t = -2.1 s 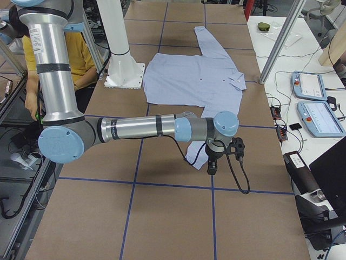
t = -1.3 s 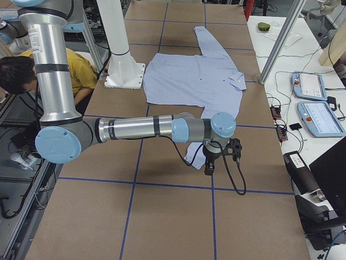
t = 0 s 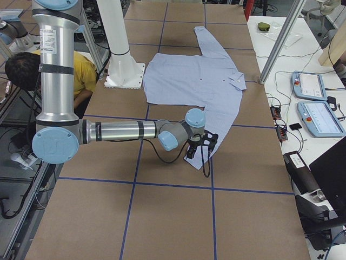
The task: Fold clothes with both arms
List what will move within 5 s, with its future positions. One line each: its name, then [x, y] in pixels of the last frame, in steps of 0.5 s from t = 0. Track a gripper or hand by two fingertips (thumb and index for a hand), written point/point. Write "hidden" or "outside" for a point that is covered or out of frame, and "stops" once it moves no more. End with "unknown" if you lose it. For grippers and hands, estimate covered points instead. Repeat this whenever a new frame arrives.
light blue shirt: [198, 86] [198, 86] [198, 86] [198, 86] [198, 85] [198, 84] [197, 82] [196, 80] stops
robot's right gripper: [198, 143]/[193, 156] [196, 144]/[188, 155] [193, 148]/[185, 158] [193, 152]/[185, 161] [191, 154]/[188, 159] [193, 143]/[192, 143] [208, 103]/[208, 103] [216, 77]/[216, 77] [219, 62]/[219, 62] [215, 59]/[215, 60] [213, 58]/[213, 59]

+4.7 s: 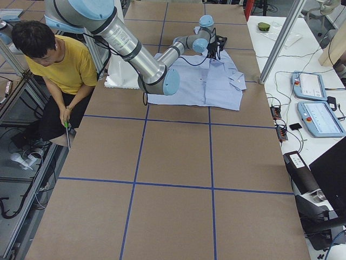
green-handled reacher stick: [68, 134] [63, 132] [61, 128] [64, 122] [67, 121] [69, 120] [71, 120] [71, 120] [69, 127] [67, 130] [65, 132]
hand (person's right) on the left: [65, 119]/[64, 126] [61, 113]/[59, 119] [59, 106]/[57, 111] [63, 98]/[61, 105] [67, 98]/[64, 106] [71, 98]/[68, 106] [70, 99]/[67, 108] [68, 101]/[65, 110] [69, 110]/[66, 119] [68, 112]/[65, 121] [67, 113]/[64, 121]
hand (person's left) on the right: [64, 119]/[66, 126] [61, 119]/[63, 125] [58, 119]/[61, 124] [58, 116]/[60, 122] [62, 116]/[64, 122] [65, 116]/[69, 121] [67, 117]/[70, 122] [68, 117]/[71, 122] [79, 99]/[81, 105] outside outside
robot's left gripper: outside/[203, 3] outside/[203, 3] [206, 0]/[203, 4] [203, 10]/[202, 14] [196, 18]/[197, 21] [194, 21]/[195, 24] [193, 25]/[194, 27] [194, 26]/[195, 29] [196, 27]/[197, 30] stops
robot's right gripper: [214, 59]/[214, 59] [214, 56]/[212, 59] [216, 49]/[211, 58] [222, 61]/[216, 71] [220, 66]/[215, 76] [219, 67]/[214, 77] [218, 68]/[213, 79] stops

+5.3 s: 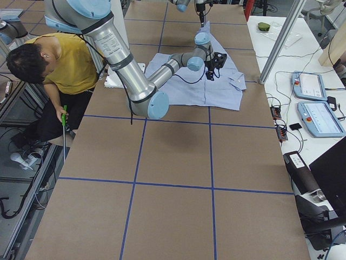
hand (person's left) on the right: outside outside outside [55, 86]/[52, 92] [63, 112]/[64, 119] [63, 116]/[65, 124] [63, 114]/[66, 122] [62, 112]/[65, 119] [62, 111]/[65, 117] [63, 111]/[66, 117] [65, 112]/[67, 117]
robot's left gripper: [205, 28]/[205, 28] [215, 38]/[215, 38] [214, 59]/[214, 59] [209, 69]/[209, 69] [206, 73]/[207, 73] [202, 71]/[207, 72] [196, 56]/[199, 55] [199, 48]/[201, 48] stops
robot's right gripper: [219, 71]/[214, 82] [224, 85]/[220, 96] [227, 102]/[224, 114] [227, 106]/[224, 118] [226, 107]/[224, 119] [222, 104]/[219, 117] [197, 91]/[191, 103] [164, 89]/[156, 99] [154, 92]/[146, 101] [153, 94]/[145, 102] [153, 96]/[146, 103]

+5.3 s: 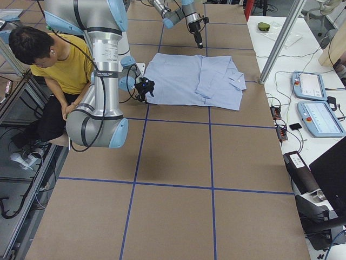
light blue shirt: [194, 81] [194, 81] [194, 81] [194, 81] [194, 81] [194, 81] [194, 81] [194, 80] [194, 80] [195, 80] [202, 80]
green-handled reacher stick: [69, 133] [69, 132] [69, 131] [68, 132] [67, 133] [67, 134] [67, 133] [61, 138] [51, 146] [42, 154] [40, 152]
hand (person's right) on the left: [68, 112]/[66, 120] [67, 112]/[66, 119] [67, 111]/[66, 119] [67, 112]/[65, 119] [66, 113]/[64, 120] [65, 114]/[63, 120] [66, 113]/[63, 120] [59, 116]/[56, 123] [47, 121]/[44, 128] [36, 125]/[33, 132] [30, 121]/[29, 128]
hand (person's left) on the right: [67, 112]/[68, 118] [66, 112]/[68, 118] [66, 112]/[68, 118] [65, 112]/[67, 118] [64, 113]/[66, 119] [63, 113]/[65, 119] [63, 113]/[65, 119] [56, 118]/[59, 125] [44, 127]/[48, 133] [33, 135]/[38, 141] [33, 134]/[36, 140]
robot's left gripper: [200, 49]/[202, 49] [200, 49]/[202, 49] [194, 48]/[197, 49] [174, 51]/[176, 53] [164, 50]/[167, 53] [158, 52]/[161, 56] [158, 53]/[160, 57] [158, 54]/[160, 56] [159, 54]/[159, 54] [162, 46]/[162, 46] [183, 44]/[183, 44]
robot's right gripper: [153, 97]/[147, 104] [151, 100]/[150, 101] [151, 97]/[151, 97] [152, 96]/[151, 97] [152, 96]/[151, 96] [152, 96]/[151, 96] [152, 96]/[151, 96] [152, 96]/[151, 96] [152, 95]/[152, 95] [157, 89]/[157, 89] [175, 85]/[175, 85]

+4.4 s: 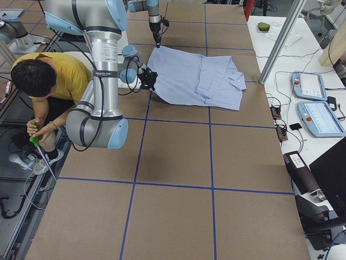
light blue shirt: [195, 80] [201, 80] [205, 80] [209, 81] [213, 81] [215, 81] stops
green-handled reacher stick: [42, 154] [40, 152] [42, 149] [46, 146] [49, 142] [48, 142] [47, 141] [50, 138] [53, 135] [55, 133] [55, 134]
hand (person's right) on the left: [37, 126]/[34, 133] [30, 122]/[29, 129] [31, 120]/[30, 126] [32, 118]/[32, 124] [34, 116]/[33, 121] [32, 114]/[32, 120] [31, 113]/[31, 119] [37, 109]/[36, 115] [42, 105]/[41, 111] [47, 102]/[46, 108] [47, 104]/[46, 110]
hand (person's left) on the right: [34, 135]/[38, 141] [33, 134]/[36, 140] [37, 134]/[39, 140] [41, 134]/[42, 140] [46, 134]/[46, 140] [41, 132]/[41, 138] [36, 129]/[36, 135] [39, 125]/[40, 131] [43, 122]/[44, 128] [46, 118]/[47, 124] [46, 120]/[47, 126]
robot's left gripper: [160, 47]/[160, 47] [181, 44]/[181, 44] [199, 38]/[199, 38] [203, 37]/[203, 37] [211, 45]/[212, 45] [222, 51]/[222, 51] [225, 54]/[225, 54] [226, 54]/[230, 54] [227, 49]/[234, 50] [223, 44]/[229, 45] [220, 41]/[225, 41]
robot's right gripper: [156, 89]/[156, 89] [173, 85]/[173, 85] [194, 85]/[194, 85] [205, 84]/[205, 84] [216, 90]/[216, 90] [222, 95]/[222, 95] [225, 101]/[225, 101] [231, 100]/[229, 102] [240, 94]/[231, 102] [238, 93]/[229, 102] [218, 93]/[209, 103]

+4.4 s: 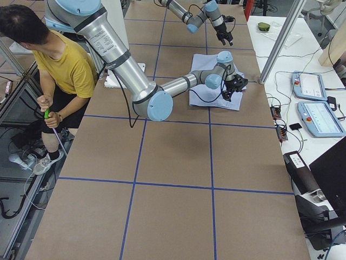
light blue shirt: [216, 81] [216, 81] [216, 81] [216, 81] [215, 82] [214, 82] [206, 85] [182, 90] [173, 93] [167, 94] [168, 95]
green-handled reacher stick: [55, 133] [55, 134] [55, 135] [56, 136] [56, 138] [57, 140] [58, 140] [60, 138] [59, 140] [56, 143] [56, 143]
hand (person's right) on the left: [47, 102]/[46, 108] [47, 104]/[46, 110] [48, 106]/[46, 111] [48, 108]/[46, 113] [50, 110]/[48, 115] [52, 112]/[50, 117] [55, 113]/[53, 119] [58, 113]/[57, 118] [57, 112]/[55, 117] [55, 112]/[53, 117] [54, 112]/[52, 117]
hand (person's left) on the right: [46, 118]/[47, 124] [46, 120]/[47, 125] [47, 121]/[47, 127] [47, 122]/[48, 128] [49, 124]/[49, 131] [52, 125]/[51, 134] [56, 128]/[56, 136] [58, 127]/[54, 133] [56, 125]/[52, 131] [53, 124]/[51, 131] [52, 125]/[51, 131]
robot's left gripper: [224, 45]/[230, 45] [220, 41]/[226, 41] [219, 40]/[225, 40] [219, 40]/[225, 40] [219, 40]/[225, 40] [220, 40]/[226, 40] [217, 38]/[223, 37] [209, 39]/[214, 39] [193, 48]/[198, 48] [182, 58]/[187, 59] [178, 62]/[182, 63]
robot's right gripper: [239, 93]/[229, 102] [221, 93]/[212, 102] [200, 98]/[191, 107] [195, 99]/[187, 108] [194, 101]/[189, 106] [191, 101]/[191, 101] [172, 91]/[172, 91] [134, 82]/[133, 82] [141, 81]/[133, 87] [173, 81]/[163, 89] [179, 85]/[169, 93]

